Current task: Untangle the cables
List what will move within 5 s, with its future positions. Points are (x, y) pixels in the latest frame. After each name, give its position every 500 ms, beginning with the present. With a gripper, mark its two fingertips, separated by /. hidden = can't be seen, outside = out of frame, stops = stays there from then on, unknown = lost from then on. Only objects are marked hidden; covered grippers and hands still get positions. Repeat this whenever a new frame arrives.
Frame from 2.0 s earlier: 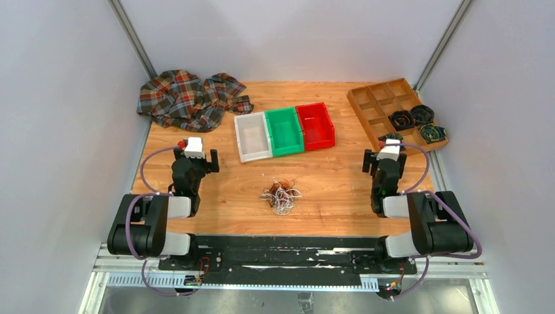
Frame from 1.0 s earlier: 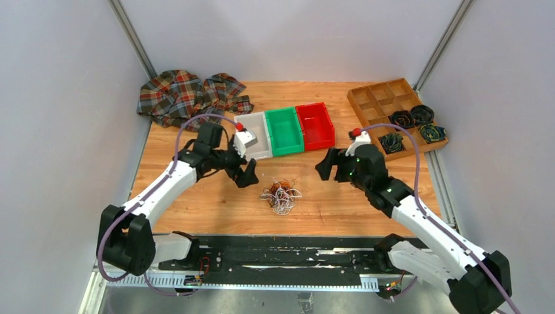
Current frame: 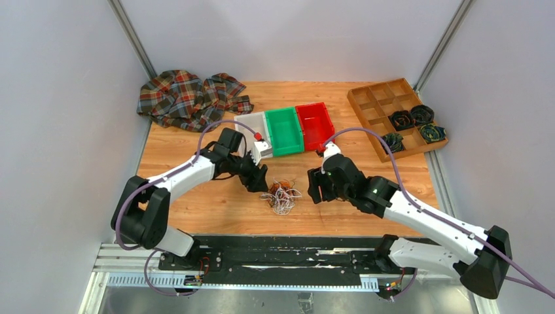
black cable: (281, 193) (281, 193) (272, 186) (266, 185) (259, 182) (245, 168) (234, 154) (243, 138) (244, 148) (245, 142) (239, 141)
white cable: (281, 199) (281, 199) (274, 194) (270, 194) (263, 195) (246, 197) (234, 194) (248, 161) (247, 193) (253, 173) (241, 180)
orange cable: (280, 189) (280, 189) (277, 185) (270, 186) (261, 187) (247, 187) (236, 183) (253, 152) (251, 181) (254, 165) (243, 168)
robot's left gripper: (263, 179)/(268, 190) (269, 186)/(269, 186) (259, 172)/(260, 173) (252, 169)/(252, 169) (249, 164)/(249, 165) (251, 134)/(251, 134) (225, 82)/(225, 83) (227, 90)/(228, 91) (230, 96)/(230, 96) stops
robot's right gripper: (309, 191)/(324, 185) (300, 189)/(314, 183) (280, 186)/(298, 176) (260, 170)/(277, 160) (250, 166)/(265, 157) (247, 172)/(261, 166) (262, 189)/(273, 185) (250, 159)/(268, 148) (241, 151)/(251, 143) (252, 165)/(260, 160) (246, 166)/(253, 161)

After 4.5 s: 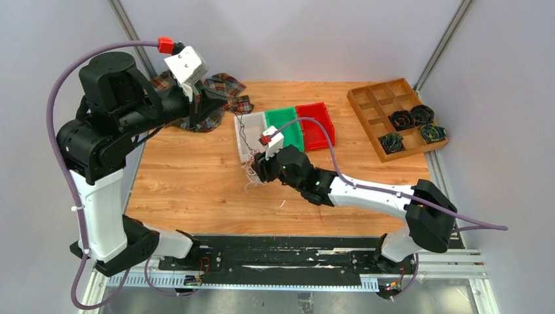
black cable: (245, 141) (239, 141) (232, 134) (197, 97) (176, 97) (172, 99) (177, 96) (179, 93) (189, 98) (151, 92) (82, 65)
white cable: (254, 171) (241, 180) (241, 184) (249, 189) (241, 199) (233, 209) (232, 201) (231, 202) (235, 205) (250, 204) (267, 197)
orange cable: (254, 163) (243, 168) (244, 173) (246, 181) (228, 202) (211, 205) (213, 191) (213, 193) (222, 192) (237, 191) (255, 185)
robot's left gripper: (227, 99)/(228, 99) (228, 99)/(228, 99) (213, 85)/(213, 85) (148, 20)/(148, 20) (119, 10)/(120, 10) (131, 17)/(131, 18) (131, 20)/(132, 20) (136, 18)/(136, 18) outside outside outside
robot's right gripper: (252, 165)/(259, 159) (245, 167)/(253, 162) (249, 174)/(256, 170) (258, 187)/(269, 183) (249, 176)/(265, 165) (203, 189)/(215, 168) (207, 166)/(214, 157) (211, 172)/(216, 167) (239, 186)/(241, 184) (257, 188)/(258, 187) (285, 187)/(286, 187)

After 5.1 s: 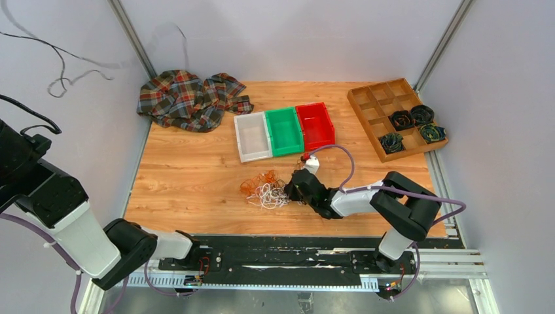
black cable: (69, 59) (118, 72) (236, 99) (236, 108) (247, 98) (239, 102) (246, 97) (240, 102) (253, 92) (252, 84) (251, 108)
robot's left gripper: outside outside (204, 38)/(205, 38) (226, 48)/(226, 49) (228, 46)/(228, 46) (227, 35)/(227, 35) (226, 35)/(226, 35) (226, 32)/(226, 32) (241, 31)/(241, 31) (243, 29)/(244, 29) (240, 41)/(241, 41)
robot's right gripper: (286, 187)/(286, 187) (278, 183)/(291, 182) (278, 180)/(292, 173) (295, 210)/(309, 205) (282, 173)/(295, 166) (292, 214)/(306, 210) (304, 204)/(321, 196) (311, 225)/(328, 217) (304, 199)/(322, 190) (308, 206)/(326, 197) (307, 206)/(325, 197)

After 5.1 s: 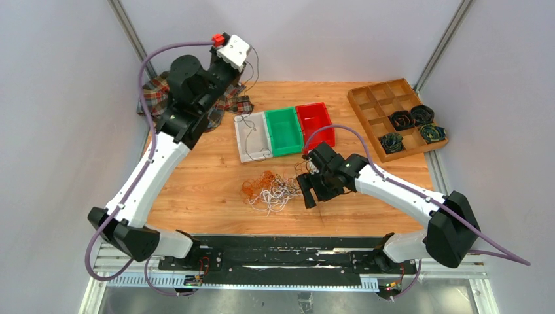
black cable: (251, 117) (253, 117) (254, 124) (254, 131) (253, 137) (250, 141) (251, 140) (253, 138) (257, 135) stops
robot's left gripper: (246, 49)/(246, 49) (249, 50)/(249, 50) (256, 91)/(256, 91) (269, 80)/(269, 80) (262, 101)/(262, 101) (254, 118)/(254, 118) (245, 121)/(245, 121) (258, 111)/(259, 112) (252, 106)/(267, 122) (241, 112)/(250, 132) (256, 136)/(252, 154)

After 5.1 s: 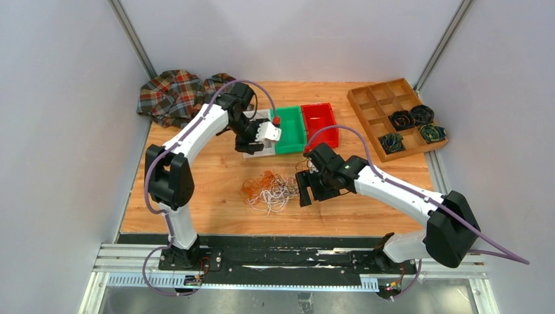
white cable: (274, 196) (274, 196) (274, 196) (274, 196) (274, 196) (274, 196) (270, 196) (262, 195) (254, 194) (262, 195) (265, 195)
robot's left gripper: (258, 139)/(254, 154) (261, 131)/(261, 132) (257, 132)/(258, 135) (252, 117)/(258, 141) (289, 153)/(286, 173) (300, 166)/(295, 177) (292, 153)/(292, 153) (267, 160)/(267, 160) (258, 154)/(258, 154) (260, 157)/(261, 158) (264, 157)/(264, 157)
robot's right gripper: (301, 205)/(320, 199) (301, 204)/(320, 199) (300, 206)/(319, 201) (299, 207)/(318, 202) (297, 206)/(313, 199) (288, 203)/(299, 195) (286, 204)/(298, 196) (302, 196)/(322, 188) (319, 196)/(341, 187) (306, 169)/(324, 160) (277, 159)/(290, 150)

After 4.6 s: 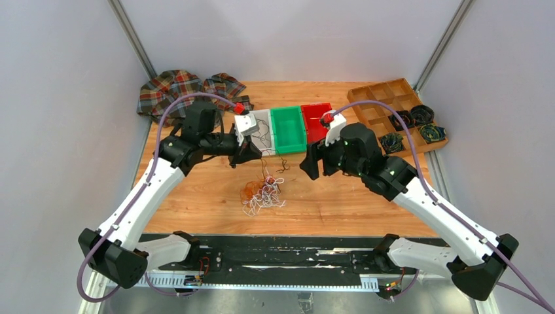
robot's left gripper: (262, 156)/(262, 156) (264, 157)/(264, 157) (262, 160)/(262, 160) (261, 160)/(261, 160) (259, 157)/(260, 166) (260, 139)/(264, 165) (270, 147)/(272, 157) (266, 154)/(266, 154) (262, 150)/(262, 150) (257, 140)/(257, 140) (255, 144)/(255, 145)
robot's right gripper: (301, 165)/(319, 155) (274, 161)/(284, 154) (278, 160)/(278, 159) (272, 164)/(278, 160) (281, 158)/(282, 158) (280, 148)/(280, 148) (269, 154)/(270, 154) (273, 157)/(274, 156) (284, 153)/(287, 151) (274, 158)/(287, 146) (262, 148)/(271, 141)

